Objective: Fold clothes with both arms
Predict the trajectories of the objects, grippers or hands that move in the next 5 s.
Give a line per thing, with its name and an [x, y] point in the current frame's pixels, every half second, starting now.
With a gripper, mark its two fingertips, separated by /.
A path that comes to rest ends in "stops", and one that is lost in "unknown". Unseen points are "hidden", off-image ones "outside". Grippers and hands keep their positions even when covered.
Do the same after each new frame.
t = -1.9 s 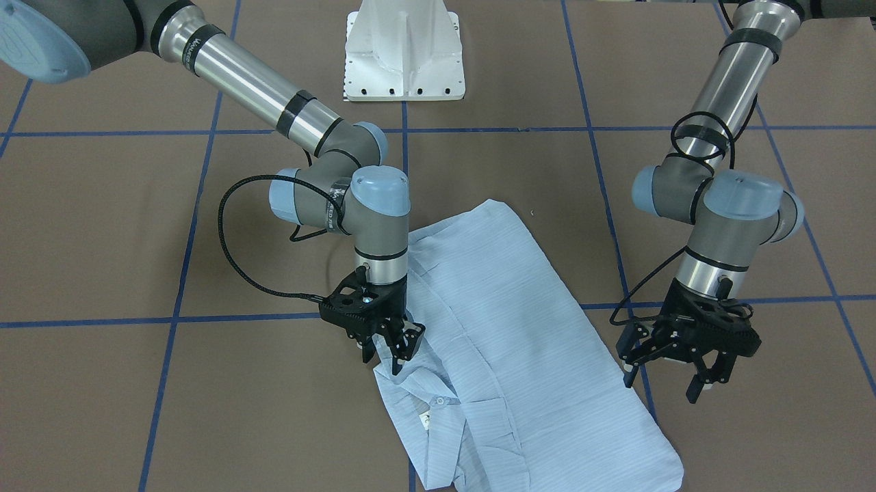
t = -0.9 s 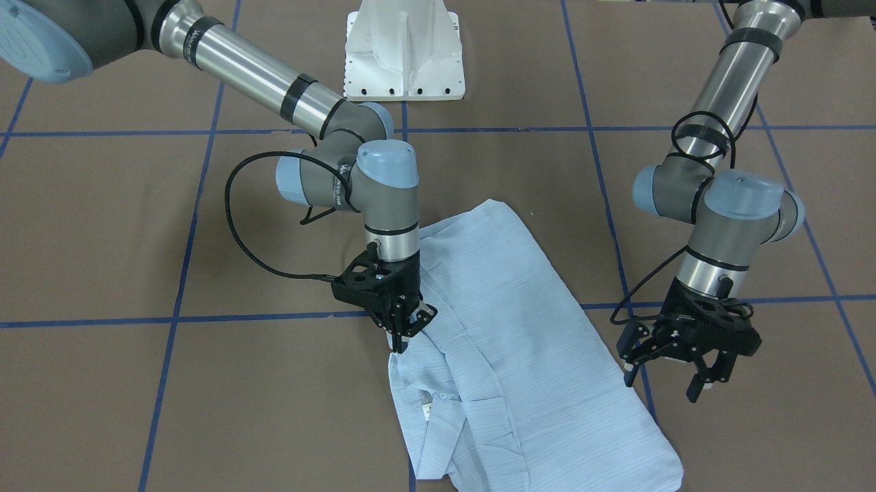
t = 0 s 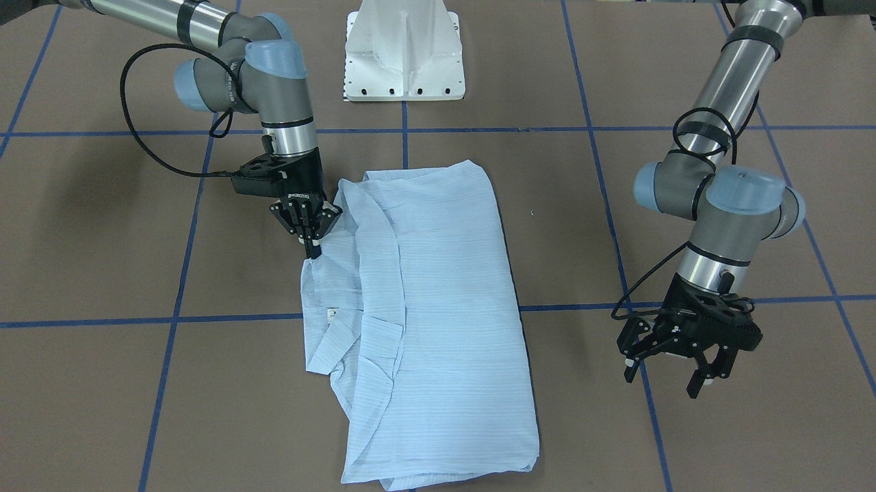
light blue shirt: [426, 325] [419, 325] [413, 325] [408, 325] stops
robot's left gripper: [687, 396]/[629, 380] [687, 391]/[629, 376] [688, 391]/[629, 375] [681, 388]/[624, 373] [680, 387]/[623, 372] [680, 387]/[623, 371] [680, 387]/[623, 371] [680, 387]/[623, 371] [679, 386]/[622, 371] [678, 386]/[621, 371] [669, 380]/[612, 364]
robot's right gripper: [317, 258]/[315, 257] [291, 272]/[285, 270] [307, 267]/[269, 263] [360, 232]/[306, 228] [369, 242]/[322, 243] [370, 250]/[326, 251] [372, 251]/[329, 252] [365, 255]/[323, 256] [336, 262]/[293, 261] [266, 265]/[217, 263] [253, 258]/[197, 260]

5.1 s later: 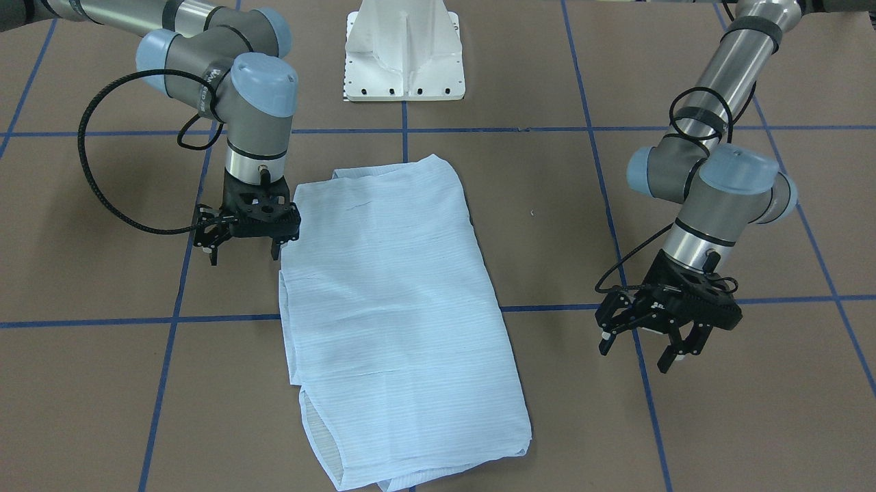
robot's left gripper: [659, 371]/[604, 354] [583, 295]/[532, 284] [511, 215]/[464, 210] [481, 183]/[438, 180] [472, 176]/[433, 174] [454, 179]/[445, 178] stops
robot's right gripper: [270, 257]/[214, 261] [305, 241]/[252, 251] [302, 227]/[250, 239] [301, 228]/[250, 239] [301, 229]/[249, 240] [301, 229]/[250, 240] [307, 228]/[257, 235] [338, 215]/[295, 211] [360, 197]/[322, 184] [354, 194]/[320, 177] [357, 186]/[326, 167]

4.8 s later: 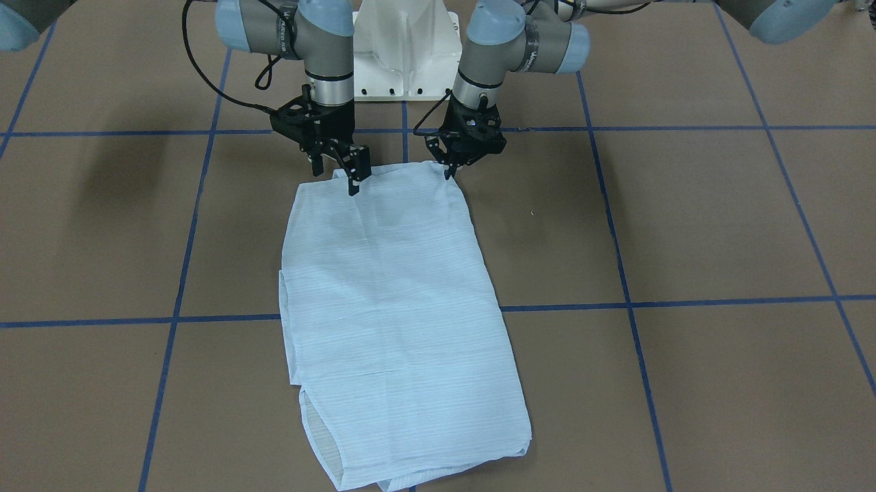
light blue shirt: [401, 325] [401, 325] [401, 325] [401, 325] [401, 325] [401, 325] [394, 294] [390, 269] [387, 249] [386, 246] [386, 266]
robot's left gripper: [448, 179]/[448, 179] [448, 179]/[447, 179] [447, 179]/[447, 179] [448, 179]/[447, 179] [448, 180]/[447, 180] [447, 179]/[447, 179] [439, 156]/[438, 156] [438, 99]/[438, 99] [450, 104]/[450, 104] [473, 187]/[473, 187] [471, 259]/[471, 259]
robot's right gripper: [355, 189]/[323, 171] [359, 183]/[328, 164] [359, 185]/[329, 167] [363, 188]/[335, 171] [351, 191]/[344, 186] [347, 189]/[347, 189] [347, 149]/[346, 149] [349, 81]/[349, 81] [352, 87]/[351, 87] [355, 167]/[355, 166] [354, 245]/[353, 244]

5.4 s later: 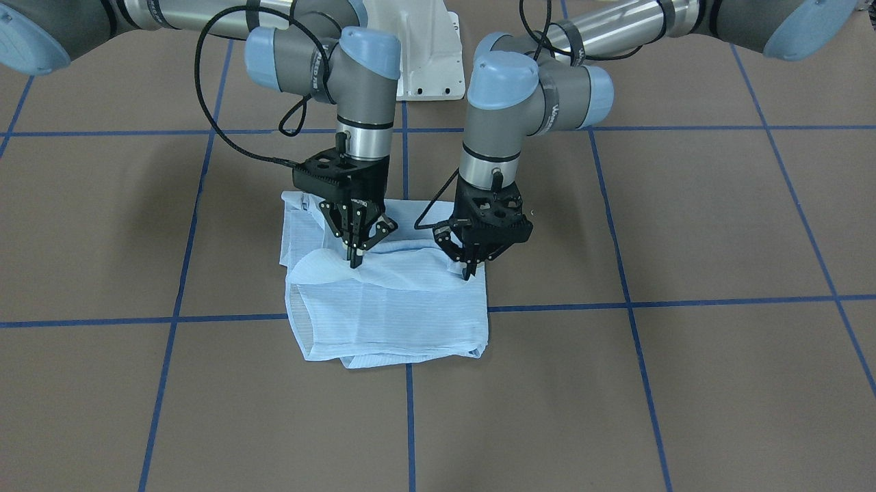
robot's left gripper: [465, 296]/[465, 296] [471, 328]/[471, 328] [474, 335]/[472, 335] [510, 328]/[468, 325] [513, 304]/[461, 300] [503, 327]/[453, 326] [517, 363]/[464, 367] [521, 383]/[465, 388] [540, 327]/[482, 322] [558, 292]/[499, 281] [553, 287]/[494, 276]
robot's right gripper: [355, 288]/[355, 288] [350, 313]/[349, 313] [362, 324]/[357, 322] [380, 319]/[343, 308] [351, 290]/[297, 283] [345, 286]/[290, 281] [340, 288]/[285, 282] [336, 287]/[281, 281] [335, 255]/[282, 251] [357, 215]/[310, 209] [347, 209]/[304, 207]

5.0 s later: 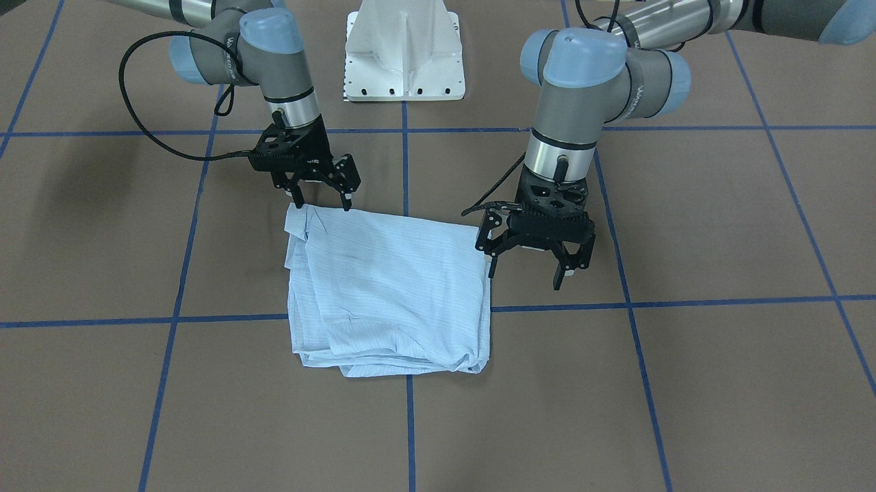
robot's left gripper: [553, 287]/[494, 276] [552, 286]/[493, 275] [554, 285]/[495, 274] [580, 244]/[521, 232] [655, 201]/[594, 187] [781, 207]/[713, 191] [844, 208]/[775, 199] outside/[837, 184] outside outside outside
robot's right gripper: [348, 209]/[304, 207] [338, 216]/[296, 213] [337, 215]/[292, 212] [265, 205]/[206, 201] [90, 225]/[12, 232] outside outside outside outside stops

